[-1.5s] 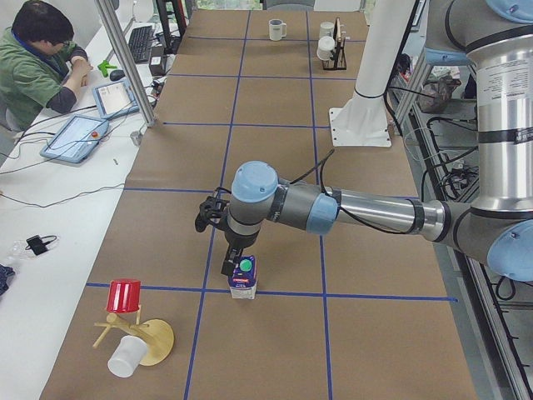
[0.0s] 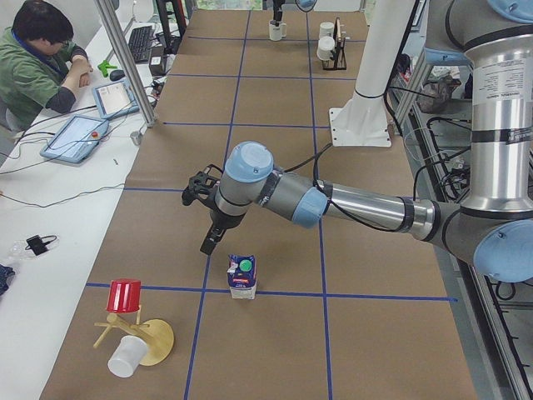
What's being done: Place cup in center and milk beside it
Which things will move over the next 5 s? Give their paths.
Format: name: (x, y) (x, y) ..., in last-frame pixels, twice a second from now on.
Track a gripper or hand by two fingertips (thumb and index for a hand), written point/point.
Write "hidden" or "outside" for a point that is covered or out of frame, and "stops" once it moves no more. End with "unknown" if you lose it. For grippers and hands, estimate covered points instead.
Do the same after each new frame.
white mug: (277, 30) (277, 30) (267, 30) (248, 39) (242, 64) (255, 96) (264, 114) (268, 118) stops
robot's left gripper: (207, 251)/(223, 225) (206, 250)/(222, 224) (208, 252)/(224, 227) (212, 256)/(227, 230) (212, 257)/(228, 231) (213, 260)/(228, 233) (214, 263)/(228, 236) (214, 263)/(229, 237) (216, 264)/(230, 237) (215, 261)/(231, 236) (218, 258)/(234, 232)
robot's right gripper: (278, 27)/(275, 21) (279, 31)/(278, 29) (272, 30)/(272, 30) (245, 34)/(245, 33) (237, 69)/(237, 69) (253, 102)/(253, 102) (264, 119)/(264, 118) (265, 121)/(266, 117) (245, 102)/(248, 91) (220, 58)/(220, 48) (231, 22)/(227, 13)

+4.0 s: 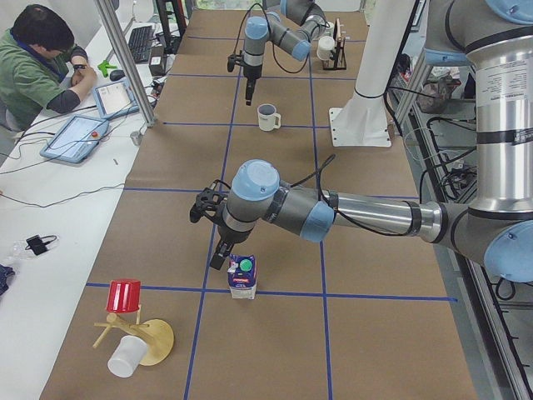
blue and white milk carton: (242, 277) (242, 277) (242, 277) (242, 277) (242, 277) (242, 277) (242, 277) (243, 277) (243, 278) (242, 274) (241, 253)
hand on the right: (74, 76)/(73, 83) (73, 76)/(73, 84) (73, 76)/(72, 84) (72, 76)/(72, 84) (72, 76)/(72, 84) (71, 74)/(70, 82) (70, 72)/(67, 79) (69, 72)/(66, 78) (68, 71)/(64, 78) (63, 65)/(58, 71) (59, 61)/(54, 66)
robot's left gripper: (216, 264)/(230, 237) (215, 261)/(231, 236) (217, 259)/(233, 233) (219, 261)/(235, 234) (224, 271)/(236, 243) (236, 275)/(243, 247) (239, 283)/(245, 257) (239, 285)/(246, 260) (240, 282)/(245, 266) (239, 278)/(243, 264) (238, 260)/(242, 246)
robot's right gripper: (248, 105)/(250, 94) (221, 63)/(222, 52) (228, 25)/(225, 15) (258, 8)/outside (269, 7)/outside stops

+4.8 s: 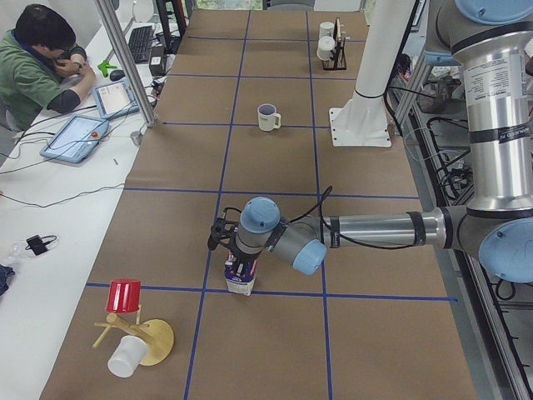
blue and white milk carton: (241, 273) (241, 230) (241, 187) (244, 152) (255, 137) (266, 123) stops
hand on the right: (60, 62)/(55, 67) (59, 61)/(53, 66) (58, 60)/(52, 65) (57, 60)/(51, 64) (57, 60)/(51, 65) (57, 61)/(51, 65) (58, 62)/(51, 68) (59, 64)/(52, 71) (60, 66)/(54, 73) (60, 68)/(56, 75) (60, 70)/(56, 77)
robot's left gripper: (238, 271)/(242, 258) (236, 237)/(239, 224) (240, 186)/(241, 175) (245, 140)/(245, 131) (261, 117)/(261, 110) (267, 115)/(267, 108) (267, 115)/(268, 108) (267, 116)/(268, 102) (258, 111)/(260, 97) (227, 144)/(238, 130) (196, 221)/(214, 202)

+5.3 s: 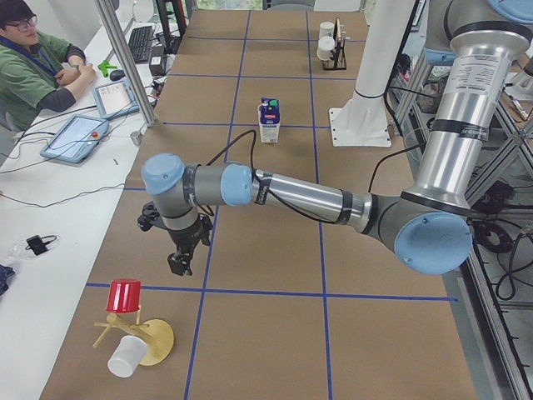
robot's left gripper: (190, 273)/(207, 247) (211, 315)/(226, 284) (214, 313)/(225, 282) (214, 304)/(224, 274) (213, 299)/(223, 269) stops

